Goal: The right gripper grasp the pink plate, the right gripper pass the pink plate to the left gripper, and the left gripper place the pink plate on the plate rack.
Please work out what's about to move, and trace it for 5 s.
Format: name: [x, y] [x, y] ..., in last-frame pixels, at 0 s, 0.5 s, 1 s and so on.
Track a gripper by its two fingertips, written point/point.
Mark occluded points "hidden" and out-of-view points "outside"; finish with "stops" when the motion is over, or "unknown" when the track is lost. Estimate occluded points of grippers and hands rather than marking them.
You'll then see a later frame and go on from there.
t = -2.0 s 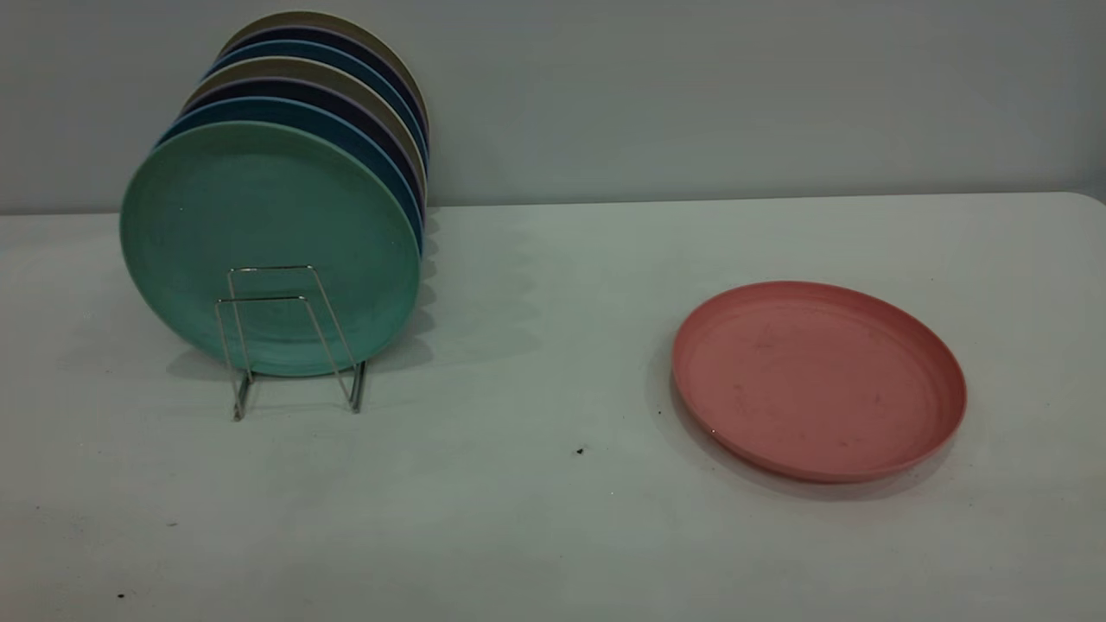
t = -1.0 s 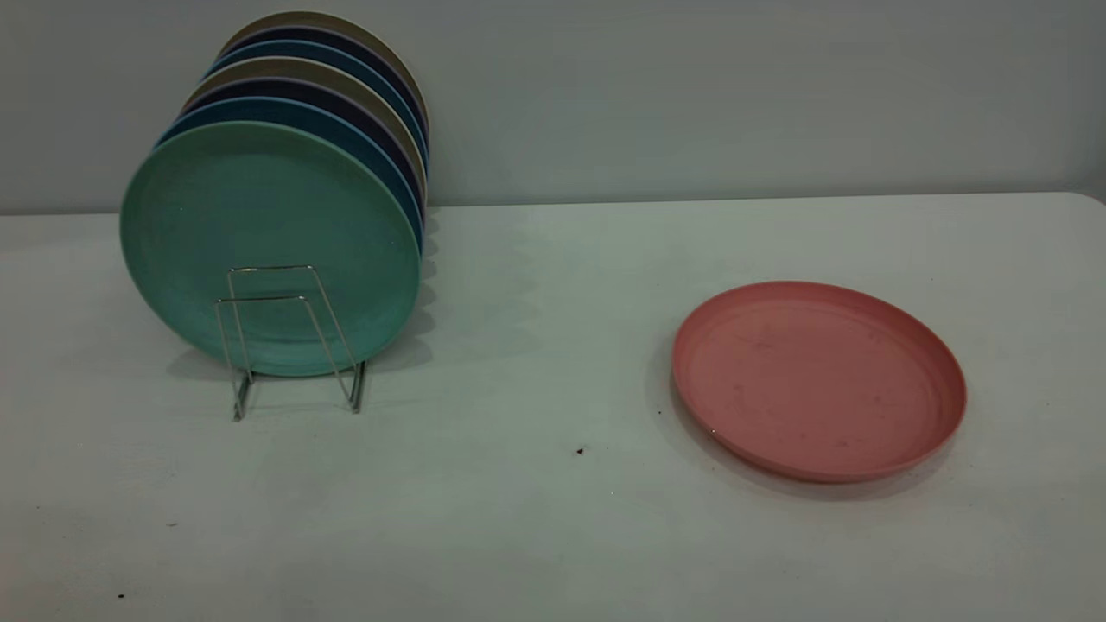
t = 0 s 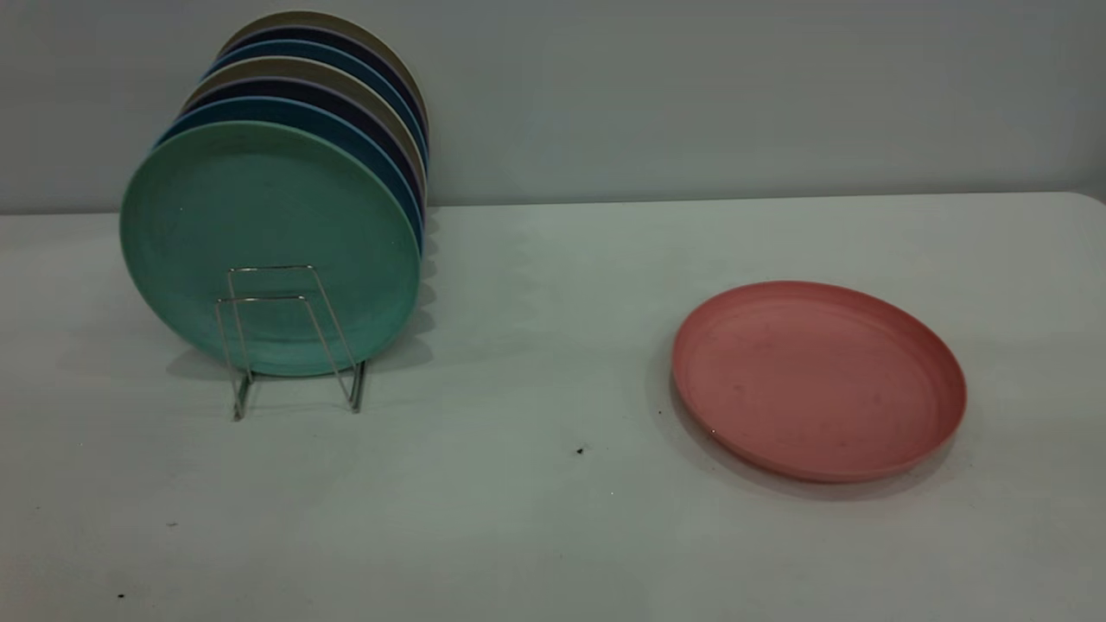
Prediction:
pink plate: [819, 380] [819, 380] [819, 380] [819, 380] [812, 382] [722, 400] [622, 370] [602, 335] [610, 276] [459, 152] [357, 150]
robot's left gripper: outside outside [319, 209]/[388, 211] [415, 249]/[482, 256] [418, 239]/[486, 244] [426, 241]/[496, 241] [439, 293]/[509, 289] [507, 296]/[520, 293] [510, 250]/[523, 247] [391, 61]/[401, 67] outside
robot's right gripper: outside outside [976, 287]/[1037, 308] [964, 338]/[1008, 368] [910, 388]/[945, 414] [845, 406]/[846, 407] [749, 363]/[750, 364] [724, 337]/[725, 338] [725, 197]/[749, 226] outside outside

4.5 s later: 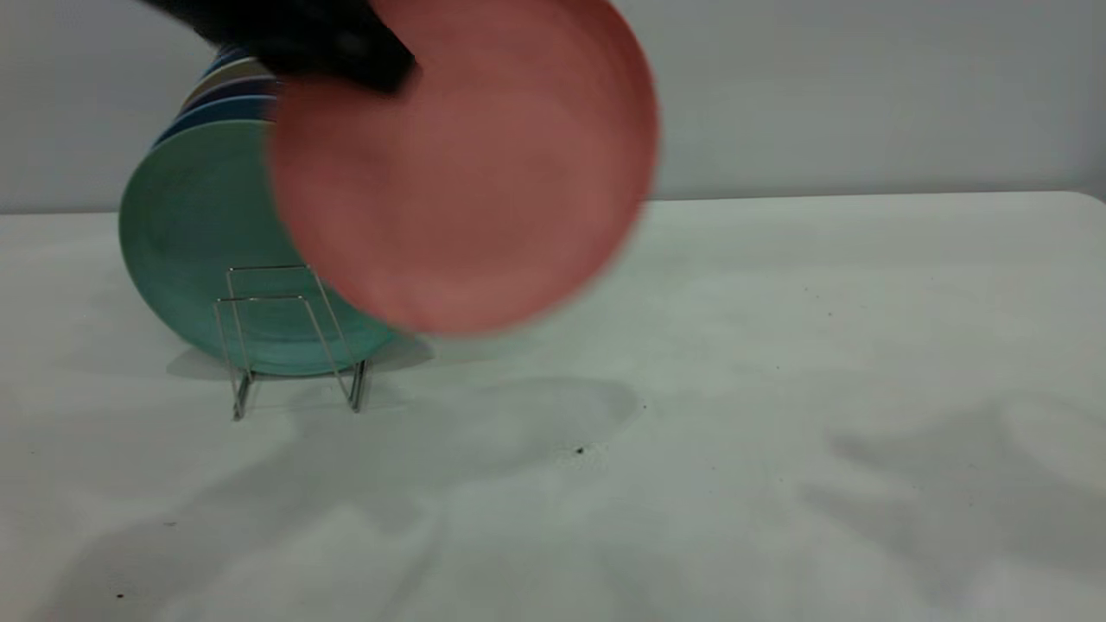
pink plate: [463, 152] [361, 150] [260, 147] [158, 145] [167, 181] [181, 219] [202, 245] [226, 267] [245, 285] stops
robot's left gripper: [402, 74]/[411, 80] outside outside [130, 40]/[129, 56] [142, 71]/[142, 86] [168, 123]/[167, 137] [180, 104]/[183, 141] outside outside outside outside

